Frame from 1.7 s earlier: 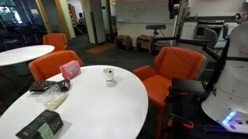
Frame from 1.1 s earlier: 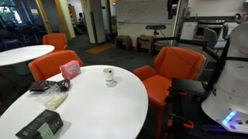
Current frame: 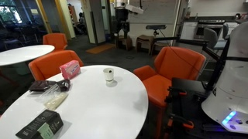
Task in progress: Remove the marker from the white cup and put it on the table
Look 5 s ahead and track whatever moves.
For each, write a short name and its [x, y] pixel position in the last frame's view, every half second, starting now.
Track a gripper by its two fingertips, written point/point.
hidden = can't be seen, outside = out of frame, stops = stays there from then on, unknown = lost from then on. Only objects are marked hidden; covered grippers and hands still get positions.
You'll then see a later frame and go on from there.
gripper: [125, 39]/[118, 40] [115, 47]/[107, 49] [115, 54]/[107, 57] [115, 55]/[107, 58] [115, 57]/[108, 60] [114, 63]/[108, 66] [112, 66]/[109, 67] [111, 68]/[106, 70] [110, 70]/[106, 71] [111, 71]/[107, 73] [111, 73]/[109, 74]

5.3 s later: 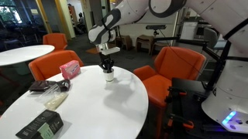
white marker with black cap: [109, 76] [108, 74] [108, 68] [109, 64] [111, 74] [109, 82] [107, 90] [106, 101] [103, 108] stops
gripper: [111, 73]/[109, 74] [110, 71]/[109, 72] [110, 65]/[108, 65] [110, 59]/[109, 60] [114, 71]/[113, 72] [115, 86]/[115, 87] [110, 87]/[111, 89] [108, 94]/[110, 95] [105, 102]/[107, 103] [104, 95]/[111, 98] [107, 85]/[115, 91]

